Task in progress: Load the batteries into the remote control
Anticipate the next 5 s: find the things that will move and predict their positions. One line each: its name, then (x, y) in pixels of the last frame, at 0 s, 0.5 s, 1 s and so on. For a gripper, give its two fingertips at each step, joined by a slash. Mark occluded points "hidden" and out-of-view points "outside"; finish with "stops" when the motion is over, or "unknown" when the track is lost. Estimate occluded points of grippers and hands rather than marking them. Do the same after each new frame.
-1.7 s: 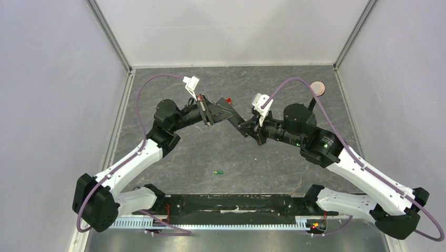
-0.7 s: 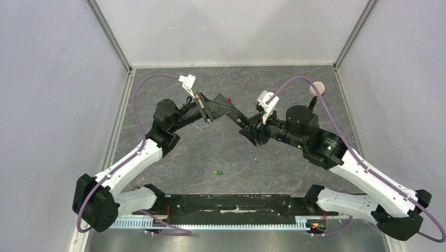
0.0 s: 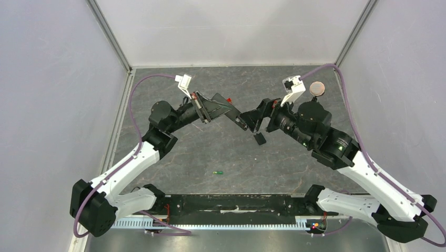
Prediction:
black remote control: (231, 111) (230, 108) (229, 106) (229, 106) (229, 105) (228, 101) (228, 102) (228, 104) (222, 106) (193, 110) (168, 116)
robot's left gripper: (232, 106)/(232, 106) (230, 101)/(230, 101) (229, 99)/(229, 99) (229, 99)/(229, 99) (229, 98)/(229, 98) (227, 94)/(227, 94) (227, 95)/(227, 95) (228, 97)/(228, 97) (223, 99)/(223, 99) (191, 105)/(192, 104) (166, 112)/(168, 111)
robot's right gripper: (241, 113)/(260, 108) (239, 109)/(254, 113) (233, 108)/(246, 112) (235, 110)/(243, 113) (236, 110)/(243, 113) (235, 114)/(244, 117) (240, 108)/(246, 109) (238, 108)/(241, 109) (237, 107)/(245, 110) (236, 121)/(247, 118) (219, 180)/(226, 165)

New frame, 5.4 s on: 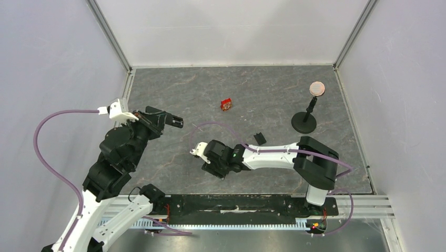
black remote control: (164, 117) (167, 116) (180, 114) (218, 120) (230, 123) (231, 125) (232, 126) (233, 128) (234, 128) (231, 123) (230, 117)
green battery: hidden hidden hidden (228, 125) (239, 131) (241, 135) (240, 136) (241, 138) hidden hidden hidden
robot's left gripper: (163, 112)/(165, 111) (166, 111)/(167, 110) (175, 108)/(177, 108) (218, 114)/(219, 114) (232, 117)/(233, 117) (233, 121)/(234, 121) (234, 121)/(234, 121) (234, 123)/(235, 123) (234, 122)/(234, 122) (231, 117)/(232, 116) (230, 107)/(230, 106)
robot's right gripper: (217, 174)/(222, 164) (220, 172)/(221, 170) (225, 165)/(226, 164) (231, 130)/(233, 129) (243, 136)/(245, 135) (245, 140)/(247, 139) (245, 141)/(246, 140) (245, 143)/(248, 141) (242, 142)/(252, 136) (242, 126)/(256, 122) (246, 110)/(258, 112)

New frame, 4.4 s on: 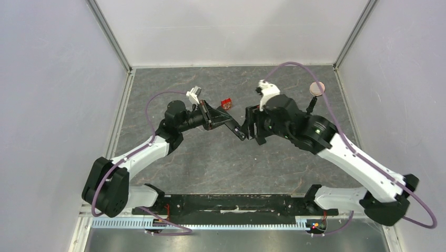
black remote control: (231, 123) (230, 118) (229, 112) (228, 108) stops
robot's left gripper: (231, 118)/(232, 117) (230, 108)/(230, 107) (228, 104)/(227, 103) (226, 102)/(225, 101) stops
robot's right gripper: (241, 128)/(255, 124) (246, 110)/(258, 111) (253, 110)/(263, 113) (250, 110)/(258, 113) (245, 112)/(255, 114) (248, 109)/(258, 112) (248, 111)/(255, 112) (245, 112)/(251, 113) (244, 112)/(249, 113) (244, 113)/(249, 114) (246, 116)/(258, 118)

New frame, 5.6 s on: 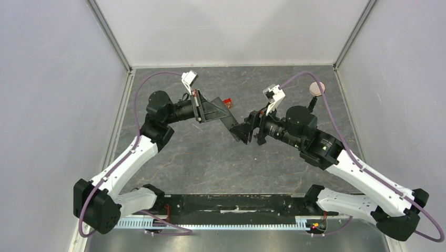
black remote control: (227, 119) (225, 131) (224, 132) (224, 132) (224, 130) (221, 131) (208, 134) (204, 135) (200, 130) (199, 127) (198, 127)
green battery: hidden (232, 145) (232, 145) (232, 146) (233, 145) (230, 144) (217, 142) (213, 143) (210, 137) (208, 134) (208, 134)
robot's left gripper: (230, 113)/(230, 113) (228, 125)/(227, 126) (228, 127)/(228, 127) (227, 127)/(227, 128) (227, 126)/(227, 127) (225, 124)/(225, 125) (208, 130)/(209, 129) (202, 131)/(203, 130) (200, 127)/(201, 126) (197, 122)/(198, 122) (197, 122)/(198, 122)
robot's right gripper: (230, 128)/(244, 119) (230, 150)/(235, 140) (230, 148)/(232, 145) (230, 146)/(235, 140) (232, 144)/(233, 142) (233, 139)/(243, 130) (253, 135)/(258, 132) (262, 138)/(266, 133) (262, 145)/(266, 137) (261, 142)/(263, 137) (258, 139)/(258, 139)

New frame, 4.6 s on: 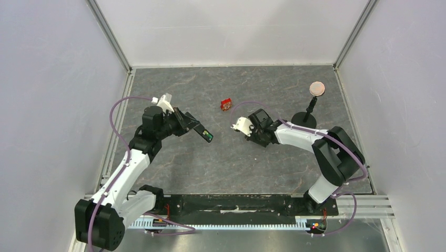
black remote control: (199, 127) (198, 126) (198, 127) (197, 128) (197, 128) (198, 121) (197, 111) (197, 107) stops
green battery: (208, 134) (208, 133) (208, 134) (208, 135) (209, 135) (211, 126) (212, 113) (210, 107) stops
black battery cover: hidden hidden hidden hidden hidden (233, 104) (228, 102) (218, 104) (215, 108) stops
robot's left gripper: (198, 123)/(199, 122) (197, 122)/(198, 122) (196, 123)/(197, 122) (196, 124)/(197, 124) (196, 124)/(197, 124) (196, 118)/(197, 117) (193, 105)/(193, 104) stops
robot's right gripper: (261, 142)/(262, 139) (250, 135)/(251, 134) (242, 134)/(249, 130) (249, 138)/(253, 135) (249, 137)/(249, 136) (236, 116)/(236, 116) (229, 103)/(229, 103) (219, 107)/(219, 107) (219, 105)/(219, 105) (225, 108)/(225, 108) (228, 108)/(228, 108)

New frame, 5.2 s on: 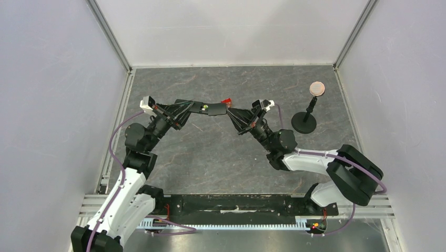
black remote control: (197, 107) (197, 109) (197, 120) (187, 123) (175, 112) (177, 115) (174, 118) stops
green battery: (210, 107) (210, 109) (210, 122) (200, 128) (191, 119) (192, 123) (189, 126) stops
black battery cover: (217, 109) (202, 162) (185, 225) (185, 226) (185, 226) (185, 226) (185, 226) hidden hidden hidden hidden
robot's left gripper: (194, 102)/(193, 101) (194, 102)/(193, 101) (194, 115)/(194, 114) (183, 118)/(184, 117) (173, 106)/(175, 105) (176, 110)/(177, 109) (173, 112)/(174, 111) stops
robot's right gripper: (226, 109)/(226, 109) (224, 109)/(224, 109) (233, 116)/(232, 117) (223, 155)/(230, 150) (219, 209)/(218, 195) (201, 227)/(197, 212) (192, 232)/(187, 216) (185, 230)/(183, 218) (183, 227)/(181, 214) (180, 227)/(177, 215) (179, 227)/(177, 219)

